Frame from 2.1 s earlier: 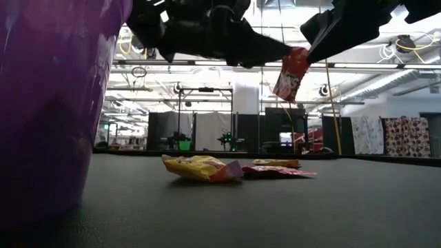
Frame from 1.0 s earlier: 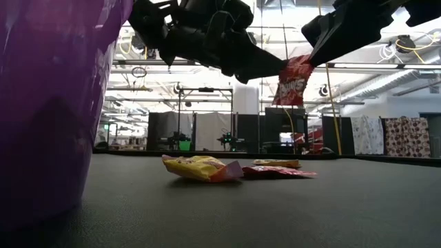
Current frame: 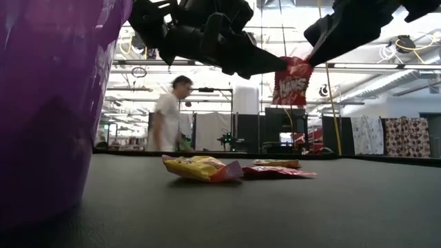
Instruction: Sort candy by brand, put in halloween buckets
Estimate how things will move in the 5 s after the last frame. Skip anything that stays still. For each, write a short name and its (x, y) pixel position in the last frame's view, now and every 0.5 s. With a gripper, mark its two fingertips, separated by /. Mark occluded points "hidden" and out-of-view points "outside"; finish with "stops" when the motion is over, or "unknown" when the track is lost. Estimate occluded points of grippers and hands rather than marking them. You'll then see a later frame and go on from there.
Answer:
red Skittles packet: (292, 81) (271, 52) (241, 7) hidden hidden (196, 2) hidden hidden hidden hidden hidden
left gripper: (287, 63)/(286, 68) (269, 41)/(267, 45) outside outside outside outside outside outside outside outside outside
right gripper: (307, 61)/(310, 65) (304, 49)/(307, 54) (317, 63)/(318, 69) (312, 63)/(315, 66) (311, 62)/(315, 65) (311, 61)/(314, 64) (311, 59)/(314, 64) (314, 53)/(316, 65) (311, 52)/(312, 69) (304, 58)/(305, 77) (298, 84)/(299, 99)

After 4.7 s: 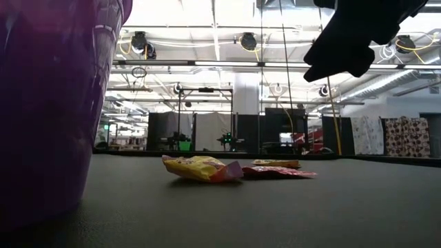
flat yellow candy packet: (276, 163) (276, 163) (276, 163) (276, 163) (275, 163) (267, 125) (254, 68) (252, 51) stops
left gripper: outside (196, 7)/(192, 14) (191, 18)/(187, 23) (186, 31)/(182, 35) (187, 34)/(184, 38) (194, 31)/(191, 37) (219, 26)/(215, 34) (243, 27)/(239, 33) (245, 33)/(242, 38) stops
right gripper: (305, 60)/(306, 79) (293, 100)/(294, 112) (287, 138)/(290, 147) (284, 160)/(289, 167) (283, 162)/(287, 167) (277, 117)/(280, 122) (267, 51)/(270, 55) (266, 34)/(269, 39) stops

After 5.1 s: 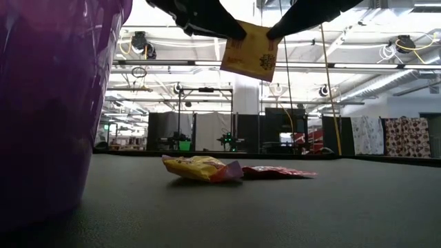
flat yellow candy packet: (252, 50) (252, 50) (251, 51) (249, 47) (241, 6) hidden hidden (247, 0) (265, 3) (267, 1) (262, 1)
right gripper: (266, 34)/(269, 39) (266, 34)/(269, 39) (267, 33)/(271, 38) (273, 29)/(278, 35) (288, 25)/(285, 32) (296, 34)/(294, 44) (295, 33)/(294, 43) (286, 20)/(285, 32) (285, 0)/(287, 0) outside outside

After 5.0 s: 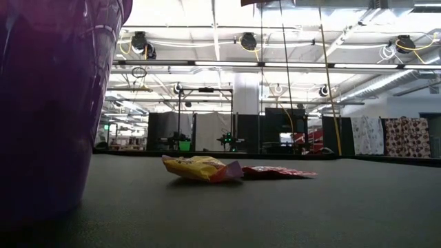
yellow Sour Patch Kids packet: (203, 169) (203, 169) (203, 169) (203, 169) (203, 169) (203, 169) (203, 169) (203, 169) (205, 167) (209, 163) (221, 129)
left gripper: outside outside outside outside (212, 4)/(209, 7) (210, 2)/(209, 5) (202, 6)/(203, 15) (199, 10)/(201, 21) stops
right gripper: outside outside outside outside outside outside (258, 63)/(261, 70) (242, 109)/(247, 116) (225, 154)/(231, 165) (224, 168)/(229, 178) (236, 120)/(240, 126)

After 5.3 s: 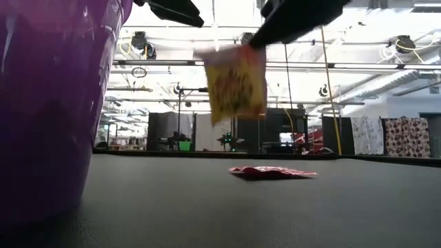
yellow Sour Patch Kids packet: (235, 83) (239, 66) (244, 49) (248, 36) (249, 36) (248, 34) (246, 26) hidden hidden hidden hidden
left gripper: (199, 12)/(203, 24) (214, 13)/(214, 26) (228, 14)/(226, 29) (240, 17)/(236, 31) (243, 27)/(238, 33) (241, 23)/(238, 29) (240, 12)/(236, 18) outside outside outside outside
right gripper: (249, 43)/(254, 48) (252, 29)/(257, 34) (256, 16)/(260, 20) (259, 5)/(263, 10) (259, 5)/(263, 10) (259, 5)/(263, 10) outside (302, 8)/(300, 17) (303, 9)/(301, 18) (302, 15)/(302, 22) outside

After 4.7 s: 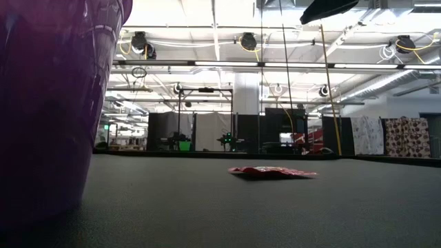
left gripper: outside outside outside outside outside outside outside outside outside (225, 0)/(226, 14) (231, 7)/(232, 27)
right gripper: (300, 18)/(302, 23) outside outside outside outside outside outside outside outside outside (327, 29)/(330, 39)

